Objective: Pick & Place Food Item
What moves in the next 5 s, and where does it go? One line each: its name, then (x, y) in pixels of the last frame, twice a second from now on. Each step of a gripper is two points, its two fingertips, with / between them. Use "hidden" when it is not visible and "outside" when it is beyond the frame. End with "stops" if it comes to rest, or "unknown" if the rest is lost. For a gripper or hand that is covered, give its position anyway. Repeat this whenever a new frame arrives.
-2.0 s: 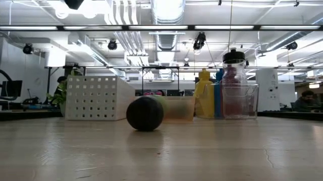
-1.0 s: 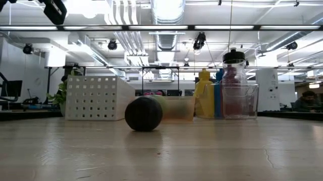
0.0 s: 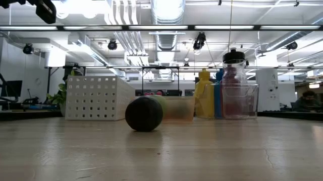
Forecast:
dark avocado: (144, 114) (144, 114) (144, 114) (144, 114) (144, 114) (144, 114) (144, 114) (144, 114) (144, 114) (144, 113) (144, 105)
robot's left gripper: outside outside (61, 8)/(60, 7) (63, 30)/(63, 29) (63, 30)/(63, 29) (63, 30)/(63, 30) (64, 31)/(63, 31) (64, 33)/(63, 33) (64, 37)/(64, 37) stops
robot's right gripper: outside outside outside outside outside outside/(175, 6) (167, 29)/(163, 48) (138, 71)/(144, 85) (131, 102)/(140, 108) (136, 109)/(143, 113) (139, 112)/(144, 114)

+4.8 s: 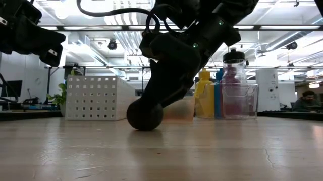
dark avocado: (145, 113) (142, 94) (156, 97) (173, 105) (173, 109) (169, 110) stops
robot's right gripper: (138, 111)/(143, 114) (136, 100)/(142, 103) (154, 71)/(161, 75) (166, 87)/(174, 88) (164, 73)/(173, 78) (181, 21)/(184, 24) outside outside outside outside outside

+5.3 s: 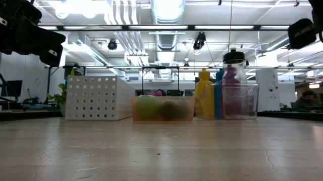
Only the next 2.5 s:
robot's right gripper: outside (314, 7)/(314, 7) (313, 11)/(313, 11) stops

